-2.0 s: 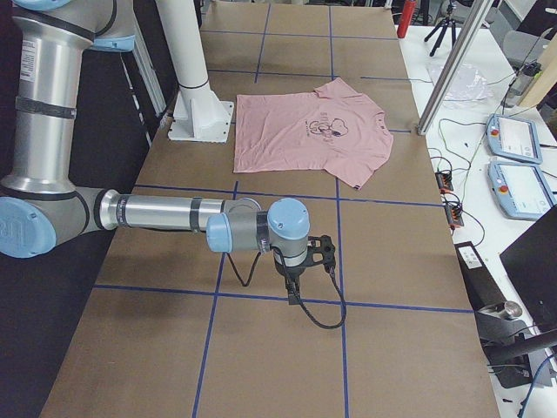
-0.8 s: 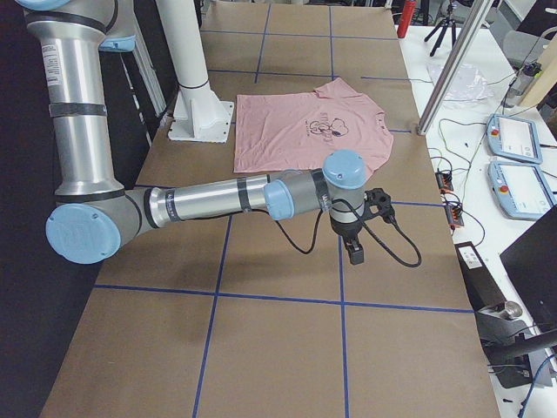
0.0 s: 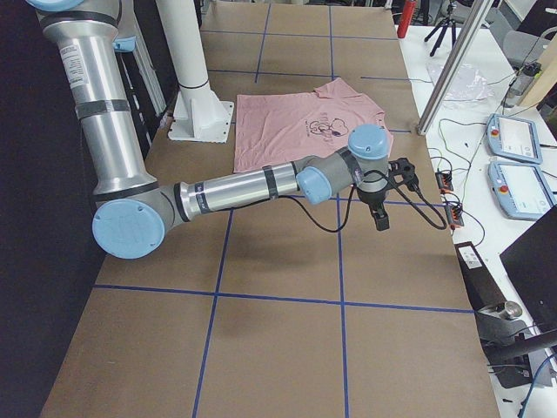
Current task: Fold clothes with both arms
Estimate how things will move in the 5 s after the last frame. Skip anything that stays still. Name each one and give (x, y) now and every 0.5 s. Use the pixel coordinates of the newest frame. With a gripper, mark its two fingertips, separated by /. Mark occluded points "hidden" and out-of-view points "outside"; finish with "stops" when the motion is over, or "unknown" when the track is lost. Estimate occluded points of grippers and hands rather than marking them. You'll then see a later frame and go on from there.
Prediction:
robot's left gripper: outside outside/(347, 2) (352, 7)/(342, 14) stops
robot's right gripper: (370, 202)/(380, 227) (368, 170)/(375, 191) (363, 167)/(366, 185) (364, 174)/(365, 187) (362, 178)/(362, 189) (361, 181)/(362, 191) (359, 182)/(360, 191) (361, 184)/(361, 186) (361, 170)/(361, 170) (354, 141)/(354, 141) (354, 139)/(353, 144)

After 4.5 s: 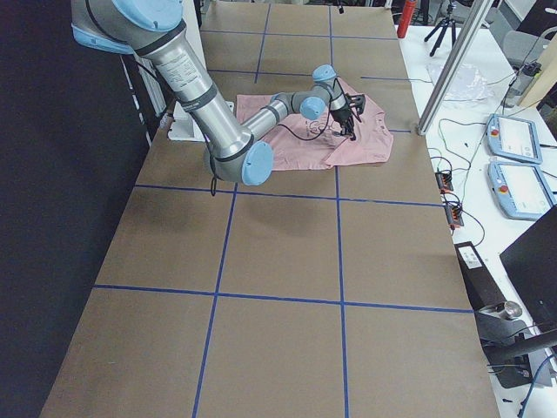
robot's left gripper: (352, 8)/(342, 15) (351, 8)/(342, 15) (350, 16)/(341, 23) (349, 36)/(344, 42) (344, 62)/(342, 67) (340, 73)/(339, 77) (340, 77)/(340, 81) (340, 78)/(339, 82) (338, 81)/(337, 84) (338, 82)/(338, 82) (340, 80)/(340, 80)
robot's right gripper: (354, 141)/(354, 141) (354, 139)/(353, 143) (363, 134)/(364, 147) (370, 151)/(377, 168) (360, 182)/(371, 202) (358, 187)/(369, 208) stops

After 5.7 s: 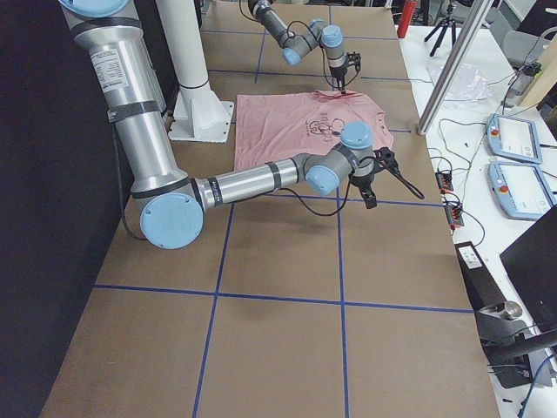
robot's left gripper: (344, 94)/(344, 94) (345, 91)/(344, 99) (335, 77)/(331, 88) (309, 76)/(305, 85) (279, 81)/(276, 89) (259, 88)/(259, 94) (247, 92)/(247, 97) (243, 94)/(243, 98) stops
robot's right gripper: (359, 186)/(369, 206) (359, 184)/(370, 205) (352, 170)/(359, 191) (311, 153)/(313, 173) (273, 148)/(272, 168) (258, 150)/(255, 168) stops

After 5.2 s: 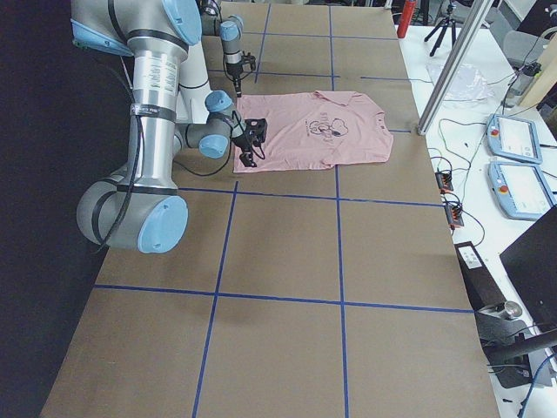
robot's left gripper: (240, 97)/(241, 100) (240, 98)/(240, 98) (241, 98)/(241, 98) (243, 98)/(243, 98) (244, 98)/(244, 98) (245, 98)/(245, 98) (246, 98)/(246, 98) (246, 97)/(246, 98) (246, 97)/(246, 98) (246, 97)/(246, 97) (244, 79)/(244, 80)
robot's right gripper: (258, 148)/(256, 166) (258, 148)/(256, 167) (254, 151)/(251, 167) (246, 162)/(244, 172) (244, 166)/(242, 175) (243, 167)/(241, 175) (242, 167)/(241, 175) (241, 168)/(240, 174) (240, 168)/(239, 173) (239, 171)/(239, 172) (238, 156)/(238, 156)

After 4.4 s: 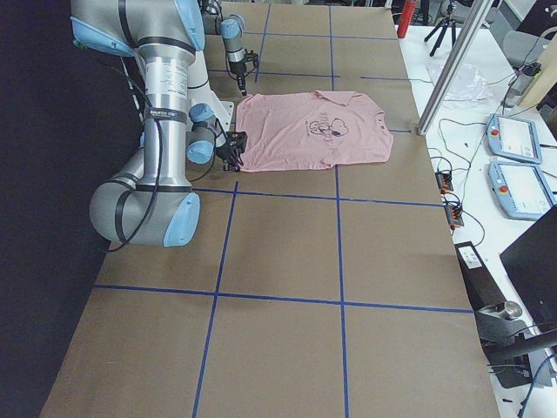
pink T-shirt: (311, 131) (305, 126) (299, 121) (296, 118) (305, 121) (313, 123) (319, 125) stops
robot's left gripper: (246, 97)/(246, 97) (246, 89)/(246, 89) (243, 51)/(242, 51) (250, 44)/(250, 44) (284, 47)/(284, 47) (312, 52)/(312, 53) (333, 64)/(333, 64) (342, 77)/(342, 77) (341, 81)/(341, 81) (338, 73)/(335, 80) (312, 67)/(308, 75)
robot's right gripper: (239, 171)/(239, 171) (239, 164)/(239, 164) (230, 126)/(230, 126) (239, 102)/(239, 102) (282, 105)/(282, 105) (314, 120)/(314, 120) (335, 136)/(335, 136) (349, 153)/(349, 153) (350, 155)/(350, 156) (351, 143)/(351, 156) (352, 143)/(356, 159)

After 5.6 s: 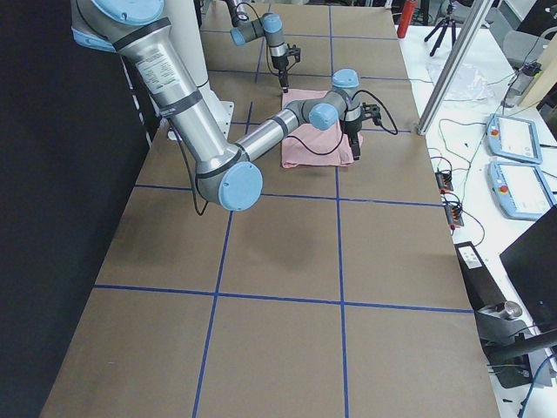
pink T-shirt: (320, 128) (320, 128) (320, 128) (320, 128) (320, 128) (320, 128) (320, 128) (320, 128) (320, 125) (329, 118) (345, 108)
robot's left gripper: (288, 89)/(287, 94) (285, 93)/(284, 97) (285, 95)/(285, 95) (294, 87)/(294, 88) (294, 85)/(292, 91) (292, 88)/(290, 94) (289, 91)/(287, 96) (286, 95)/(286, 95) (293, 90)/(293, 90) (331, 77)/(331, 77) (371, 76)/(371, 76)

